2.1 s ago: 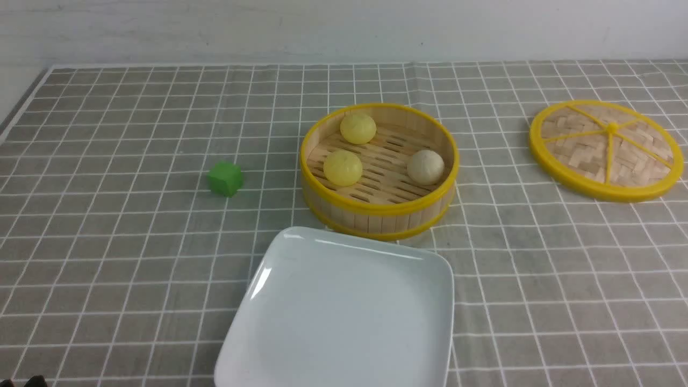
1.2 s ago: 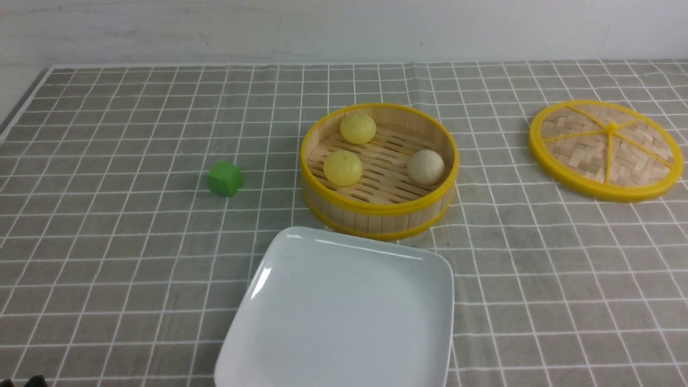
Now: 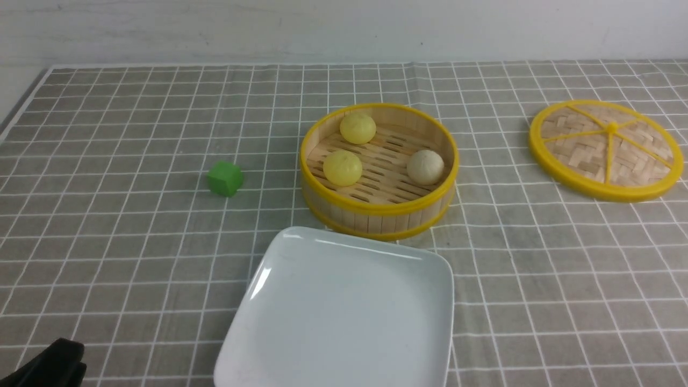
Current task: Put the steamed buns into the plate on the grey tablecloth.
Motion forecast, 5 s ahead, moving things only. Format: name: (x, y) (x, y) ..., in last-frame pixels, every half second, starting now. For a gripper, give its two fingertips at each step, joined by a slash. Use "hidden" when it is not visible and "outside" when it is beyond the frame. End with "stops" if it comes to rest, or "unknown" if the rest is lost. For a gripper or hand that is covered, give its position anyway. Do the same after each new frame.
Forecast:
yellow steamed bun: (343, 168) (343, 168) (343, 168) (343, 168) (342, 168) (342, 168) (314, 183) (268, 209) (270, 278) (301, 299) (310, 307)
robot's left gripper: (73, 366)/(71, 348) (88, 363)/(88, 363) (167, 247)/(174, 246) (297, 155)/(326, 154) (327, 150)/(353, 153) (332, 155)/(356, 159) (336, 129)/(337, 130) (273, 128)/(275, 128) (267, 279)/(268, 279) (303, 276)/(307, 277) (299, 232)/(339, 237)
robot's right gripper: outside outside outside (687, 371)/outside (682, 366)/outside (680, 364)/outside (679, 363)/outside (681, 369)/outside outside stops

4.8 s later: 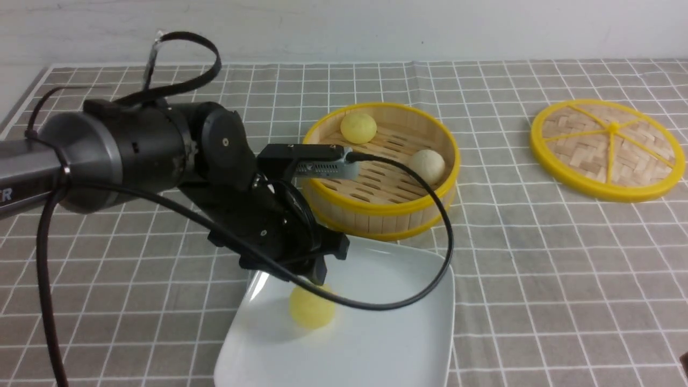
robot's left gripper: (294, 274)/(322, 278) (333, 147)/(354, 147) (345, 100)/(363, 100) (345, 114)/(380, 115) (339, 126)/(372, 130) (335, 125)/(356, 129) (333, 127)/(364, 134) (333, 127)/(359, 137) (334, 132)/(334, 132) (332, 117)/(333, 117) (353, 124)/(365, 124)
robot's right gripper: outside outside (686, 361)/outside (684, 359)/(687, 359) (683, 359)/outside (682, 359)/outside (682, 359)/outside (681, 359)/outside (680, 357)/outside (679, 355)/outside (673, 350)/(686, 349)

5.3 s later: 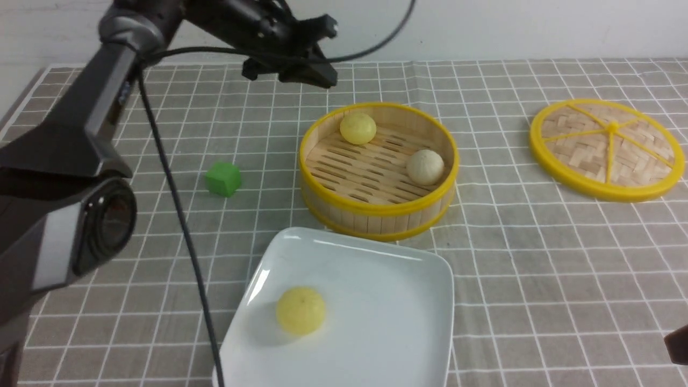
yellow steamed bun: (358, 128) (358, 128) (358, 128) (357, 131) (341, 105) (293, 107) (252, 201) (275, 326) (309, 348) (290, 357) (275, 362)
robot's left gripper: (330, 81)/(332, 80) (331, 114)/(338, 113) (341, 114)/(369, 119) (345, 126)/(369, 131) (342, 133)/(343, 133) (287, 8)/(288, 8) (229, 225)/(231, 224) (271, 334)/(273, 334) (306, 355)/(310, 357) (273, 339)/(291, 346) (264, 326)/(304, 338)
robot's right gripper: (671, 347)/(685, 347) (670, 347)/(684, 346) (670, 345)/(684, 344) (669, 343)/(684, 342) (668, 343)/(684, 342) (674, 344)/(680, 344) (672, 347)/(673, 347) (670, 342)/(671, 342) (669, 341)/(671, 341) (669, 341)/(672, 341) (651, 348)/(655, 347)

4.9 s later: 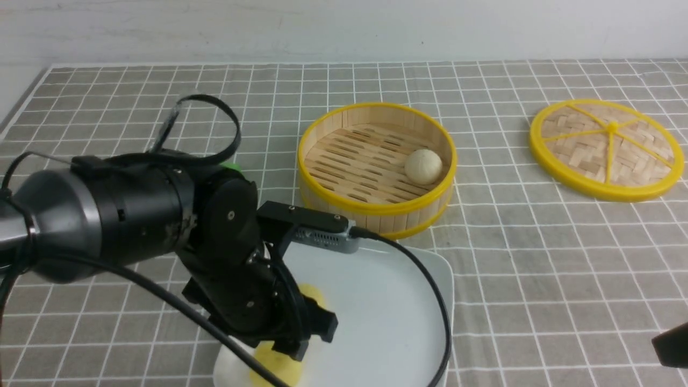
white steamed bun: (424, 167) (424, 167) (424, 167) (424, 167) (415, 219) (406, 276) (395, 327) (374, 339) (369, 340) stops
robot's left gripper: (262, 338)/(300, 351) (234, 252)/(242, 254) (150, 248)/(151, 248) (156, 246)/(156, 246) (156, 244)/(157, 244) (157, 244)/(157, 244) (167, 239)/(168, 239) (169, 237)/(170, 237) (170, 237)/(171, 237) (167, 239)/(169, 239) (160, 243)/(162, 243)
robot's right gripper: (661, 350)/(664, 349) (584, 327)/(586, 326) (475, 175)/(480, 173) (406, 163)/(433, 149) (423, 154)/(425, 153) (440, 110)/(443, 109) (380, 316)/(387, 311) (358, 334)/(398, 305) (434, 211)/(460, 190) (656, 225)/(656, 225) (634, 277)/(635, 277)

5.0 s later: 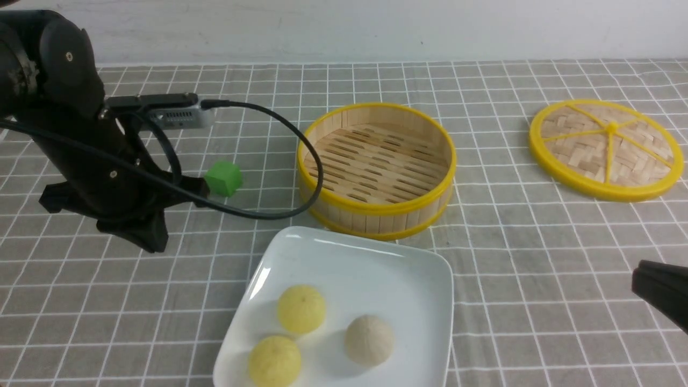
robot's left gripper: (159, 243)/(161, 243) (136, 247)/(139, 248) (124, 252)/(128, 253) (124, 245)/(129, 246) (83, 218)/(89, 219) (6, 185)/(14, 186) (25, 354)/(32, 355) (72, 299)/(79, 300) (63, 308)/(71, 309) (25, 384)/(34, 383) outside
robot's right gripper: (634, 277)/(635, 277) (634, 278)/(635, 277) (647, 306)/(648, 304) outside outside outside outside stops

